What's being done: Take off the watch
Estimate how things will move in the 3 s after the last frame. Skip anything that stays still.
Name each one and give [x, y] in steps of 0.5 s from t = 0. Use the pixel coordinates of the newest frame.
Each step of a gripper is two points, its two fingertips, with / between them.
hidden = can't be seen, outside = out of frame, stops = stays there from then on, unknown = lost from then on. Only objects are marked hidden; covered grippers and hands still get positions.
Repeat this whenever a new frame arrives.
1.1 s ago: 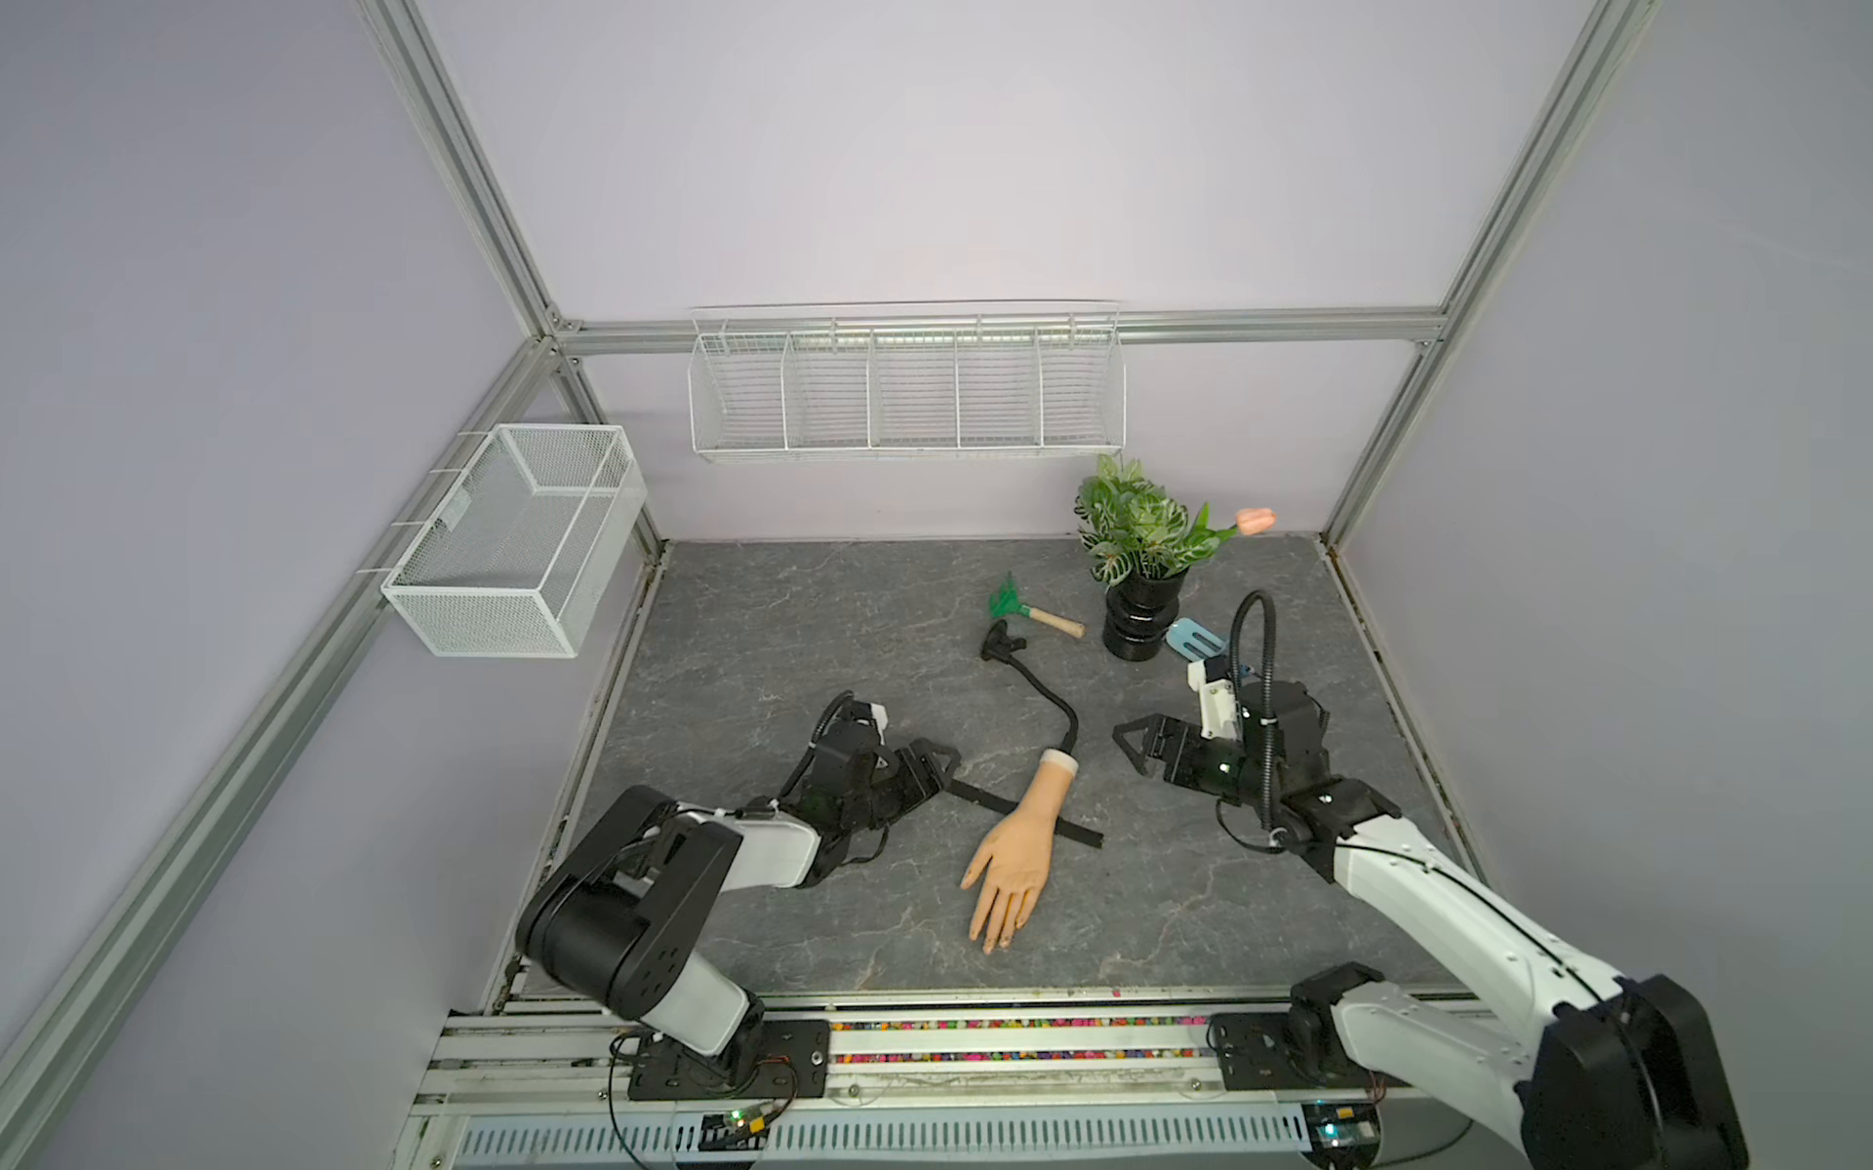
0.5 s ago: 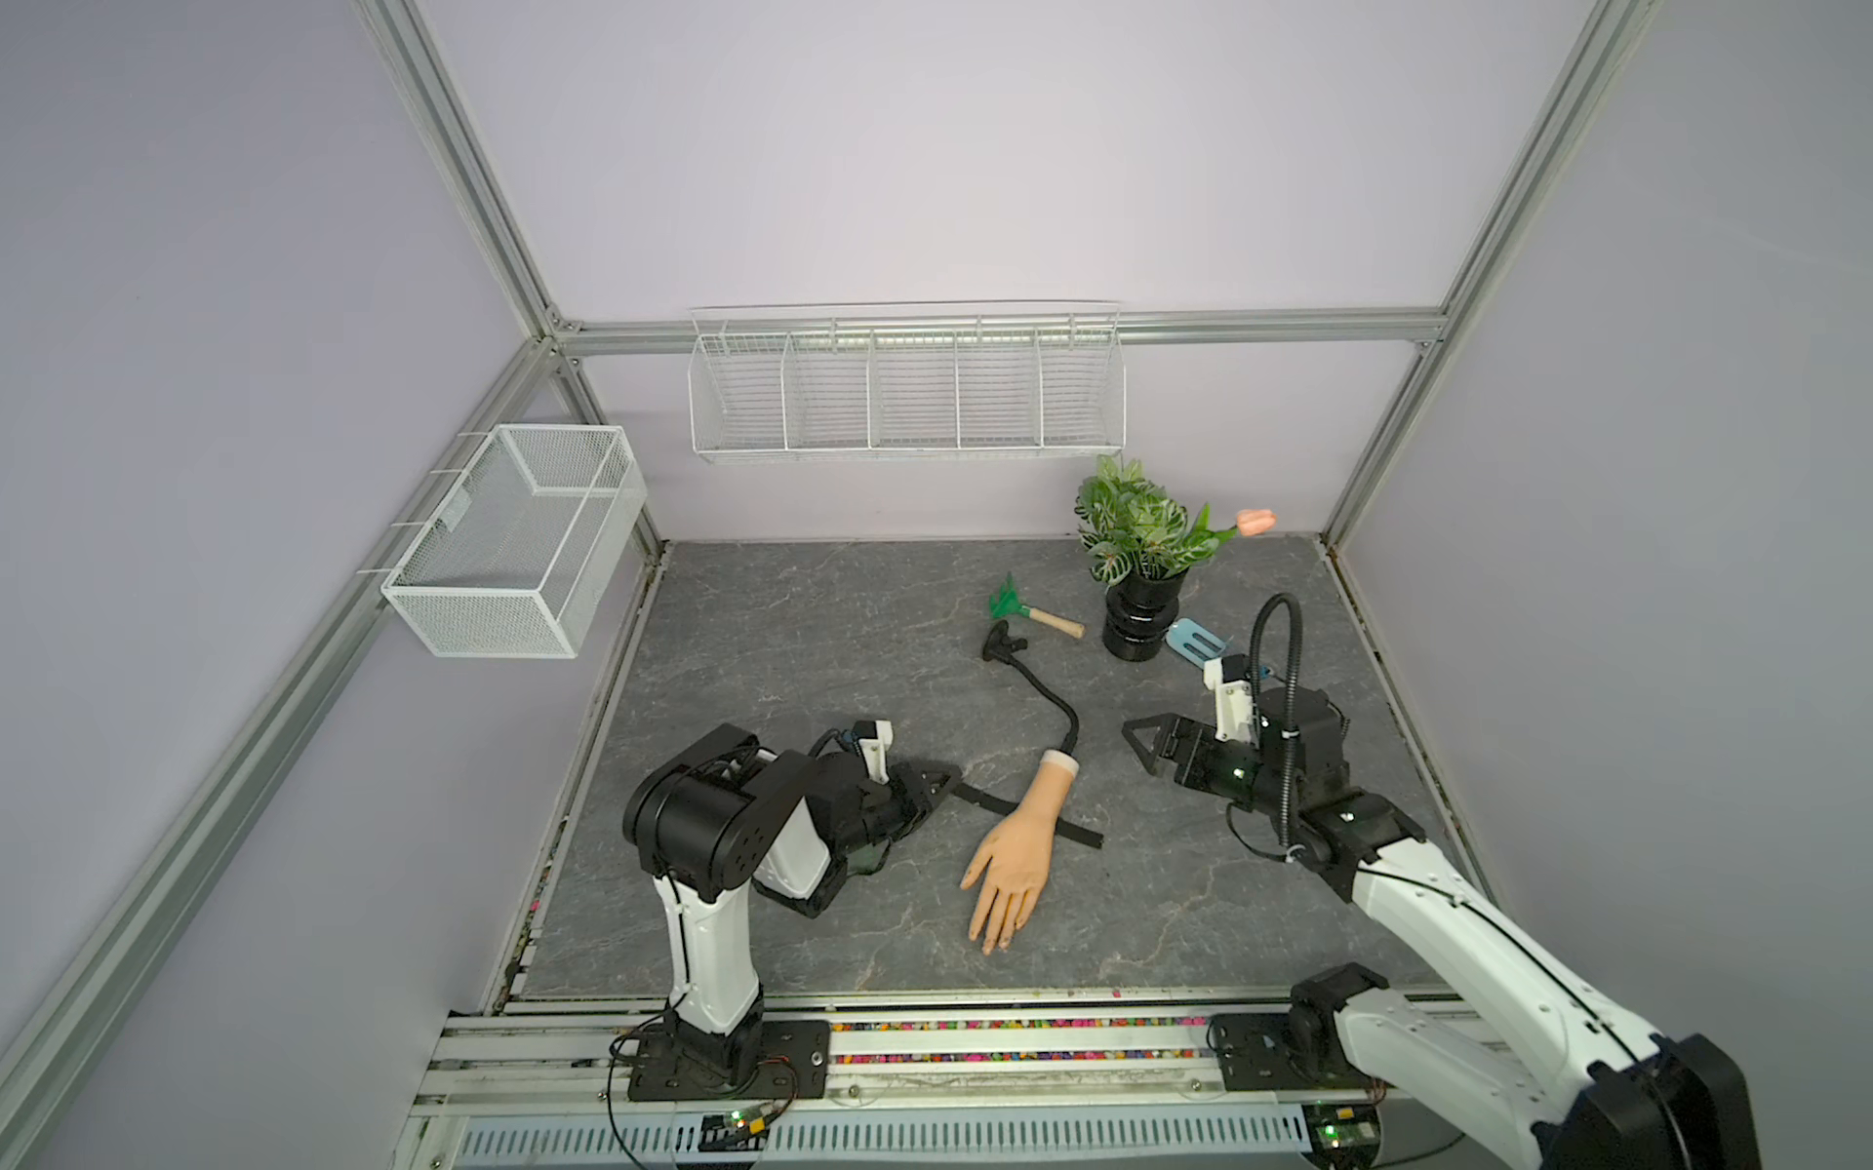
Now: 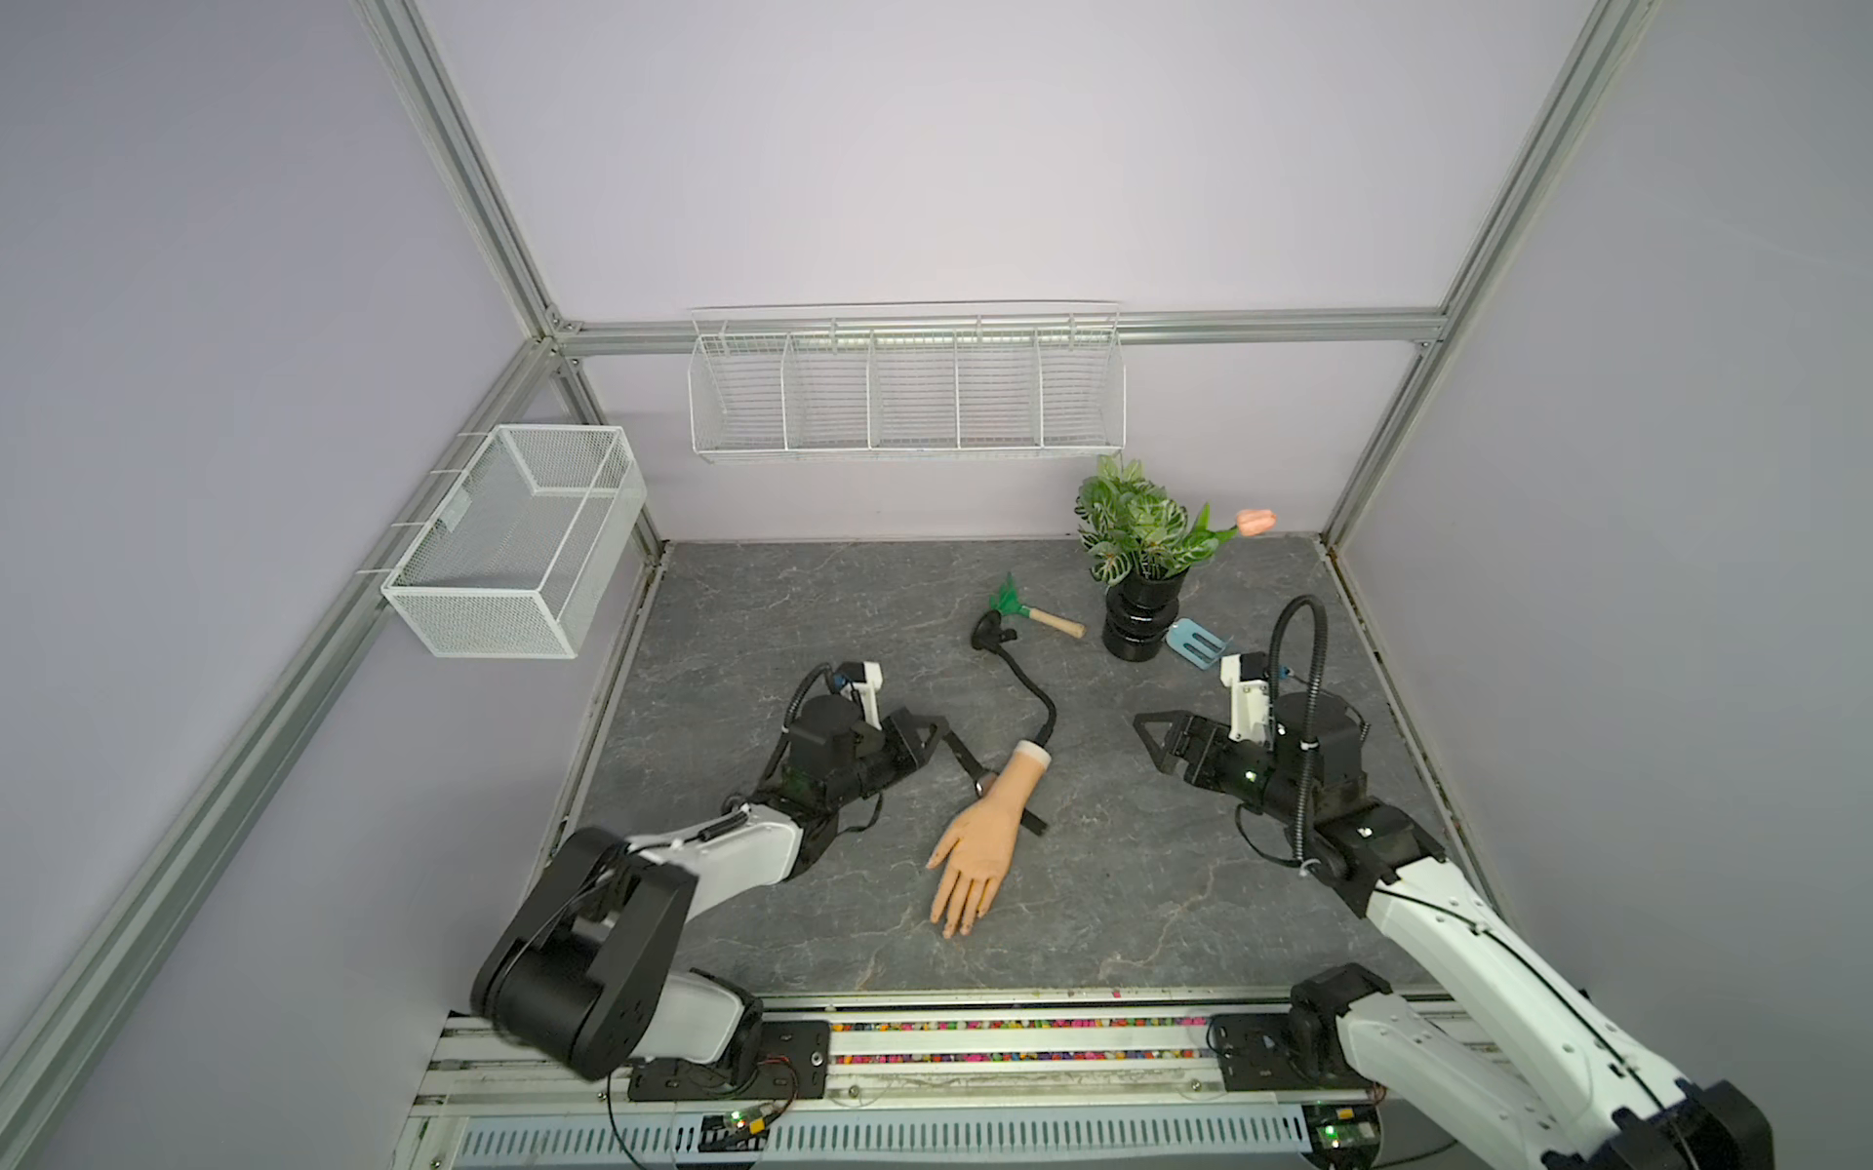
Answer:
black wristwatch: [995, 781] hidden hidden [907, 661] stops
mannequin hand with black stand: [989, 819] [948, 793] [948, 793] [948, 793] [963, 801] stops
robot's left gripper: [941, 719]/[942, 718] [845, 584]/[847, 583] [855, 569]/[856, 570] [956, 671]/[959, 674] [966, 673]/[999, 711] [769, 670]/[844, 660] [697, 711]/[767, 696]
robot's right gripper: [1137, 719]/[1183, 733] [1150, 715]/[1197, 727] [1152, 721]/[1201, 730] [1169, 736]/[1220, 741] [1171, 741]/[1222, 747] [1228, 709]/[1295, 727] [1248, 723]/[1315, 736]

